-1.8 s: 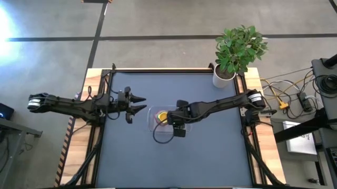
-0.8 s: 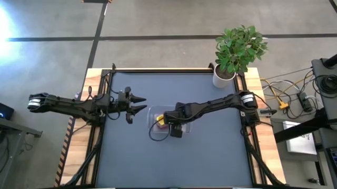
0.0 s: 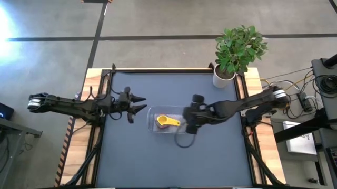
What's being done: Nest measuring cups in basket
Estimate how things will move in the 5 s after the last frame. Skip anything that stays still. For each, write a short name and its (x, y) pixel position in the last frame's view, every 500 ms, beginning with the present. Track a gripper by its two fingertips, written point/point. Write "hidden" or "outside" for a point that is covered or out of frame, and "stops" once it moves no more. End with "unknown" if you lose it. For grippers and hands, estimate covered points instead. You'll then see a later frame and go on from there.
robot's left gripper: (146, 100)/(147, 105) (145, 92)/(146, 94) (140, 87)/(140, 88) (135, 89)/(135, 89) (135, 97)/(135, 97) (136, 101)/(136, 101) (133, 103)/(133, 103) stops
robot's right gripper: (183, 115)/(185, 109) (203, 106)/(204, 104) (214, 98)/(214, 98) (220, 102)/(220, 102) (217, 106)/(217, 106) (214, 106)/(214, 106) (213, 113)/(213, 113) stops

